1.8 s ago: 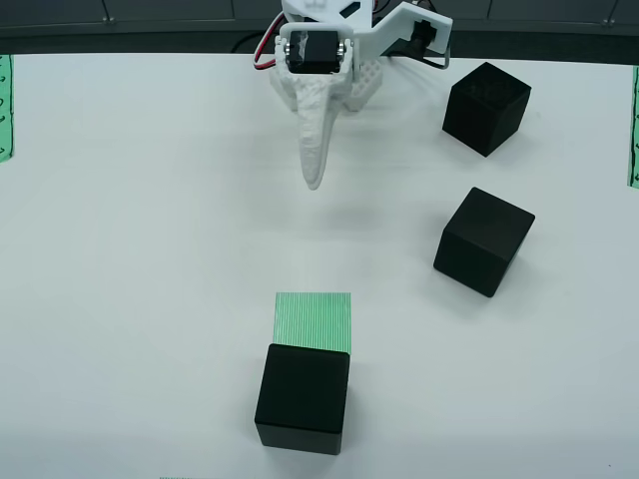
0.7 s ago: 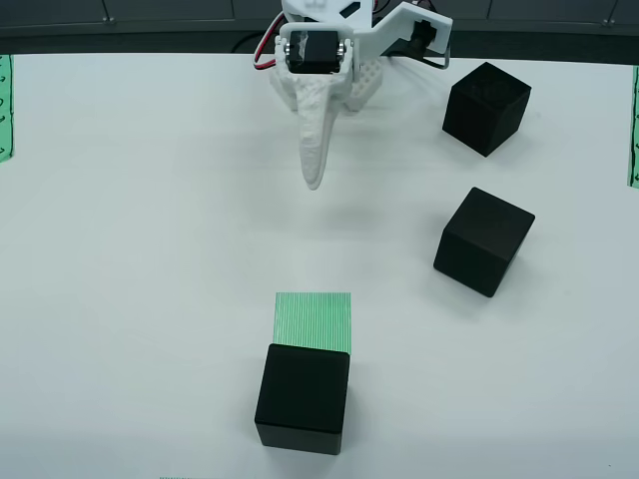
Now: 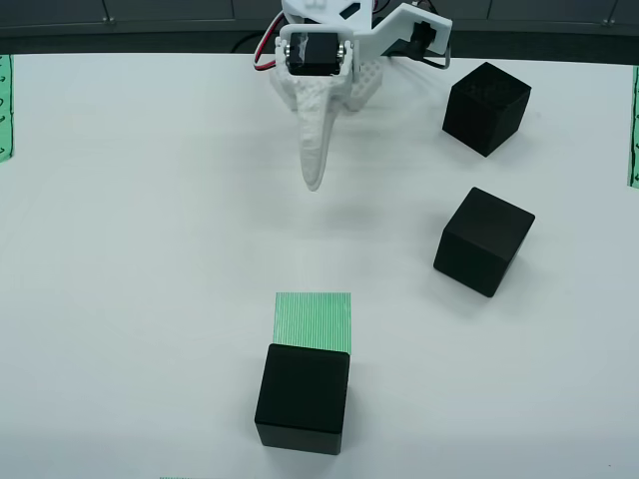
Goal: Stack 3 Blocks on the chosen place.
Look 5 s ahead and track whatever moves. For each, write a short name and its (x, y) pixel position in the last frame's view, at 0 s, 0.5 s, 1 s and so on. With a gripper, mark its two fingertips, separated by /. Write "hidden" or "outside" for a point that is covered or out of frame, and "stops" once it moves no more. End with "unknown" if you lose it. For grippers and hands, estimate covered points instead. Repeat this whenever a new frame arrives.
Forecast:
black cube: (303, 398) (303, 398) (303, 398) (303, 398) (303, 398) (303, 397) (304, 392) (306, 386) (301, 369) (301, 319) (304, 307)
white robot gripper: (315, 184)/(313, 190) (295, 166)/(292, 165) (267, 209)/(257, 218) (252, 255)/(234, 280) (282, 308)/(253, 371) (285, 340)/(268, 416) (294, 349)/(283, 423) (304, 357)/(298, 429) (299, 340)/(292, 407) (299, 290)/(294, 353) (302, 281)/(297, 342)

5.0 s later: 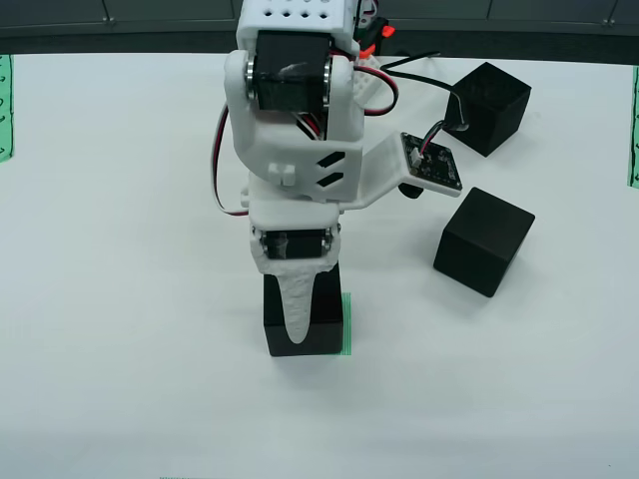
black cube: (484, 242) (484, 242) (484, 242) (484, 242) (484, 242) (488, 245) (440, 244) (357, 237) (338, 244) (318, 250) (299, 256)
white robot gripper: (302, 281)/(297, 342) (305, 281)/(301, 344) (312, 264)/(323, 334) (375, 214)/(445, 267) (438, 199)/(543, 232) (453, 221)/(539, 258) (413, 222)/(476, 268) (336, 208)/(379, 264) (324, 215)/(354, 273) (312, 223)/(330, 282) (300, 231)/(305, 291)

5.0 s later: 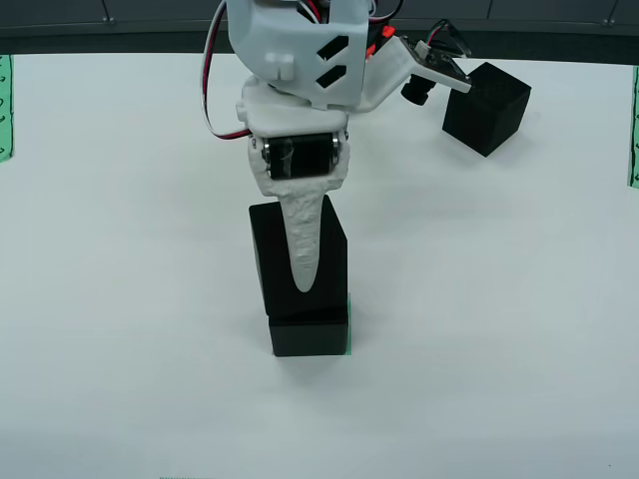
black cube: (299, 256) (299, 258) (299, 260) (298, 263) (299, 270) stops
white robot gripper: (300, 231)/(305, 291) (300, 233)/(304, 293) (300, 235)/(304, 295) (299, 237)/(306, 314) (299, 237)/(308, 322) (314, 200)/(387, 248) (403, 146)/(509, 149) (451, 119)/(558, 91) (461, 118)/(552, 80) (466, 123)/(537, 78) (469, 123)/(525, 86)

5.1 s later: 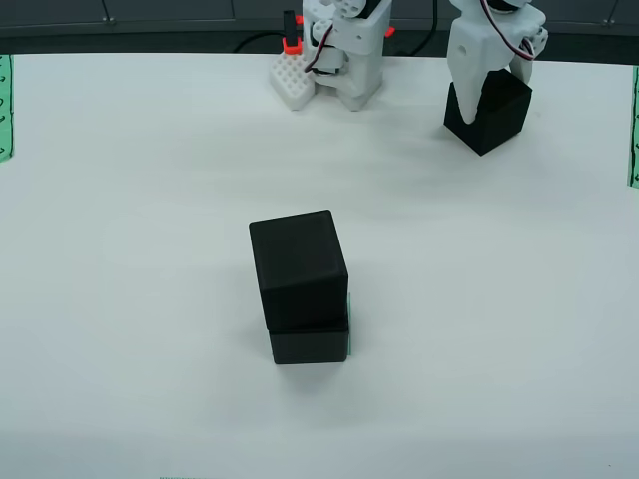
black cube: (487, 109) (486, 120) (502, 125) (501, 112) (434, 102) (360, 111) (313, 143) (285, 169) (275, 184) (284, 202) (291, 212)
white robot gripper: (469, 123)/(521, 88) (464, 134)/(522, 99) (467, 137)/(540, 91) (453, 121)/(543, 67) (378, 101)/(485, 71) (299, 101)/(418, 99) (254, 128)/(372, 135) (227, 148)/(346, 160) (218, 163)/(337, 176) (225, 181)/(345, 192) (231, 191)/(352, 201)

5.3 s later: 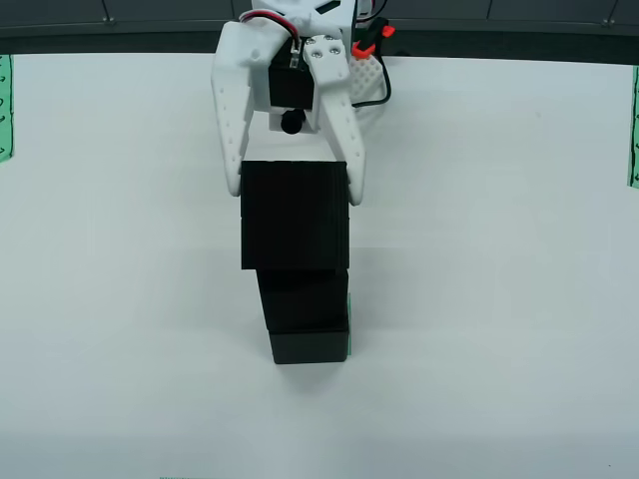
white robot gripper: (235, 195)/(355, 205) (236, 202)/(352, 211) (241, 199)/(354, 209) (244, 194)/(372, 200) (243, 178)/(384, 182) (270, 132)/(389, 132) (309, 84)/(394, 77) outside (342, 135)/(343, 119) (328, 163)/(326, 165) (321, 177)/(318, 182)

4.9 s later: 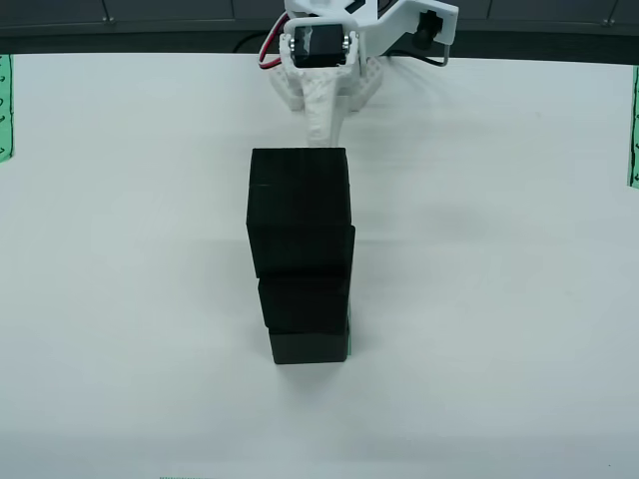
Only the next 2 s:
white robot gripper: (323, 176)/(321, 181) (310, 182)/(307, 187) stops

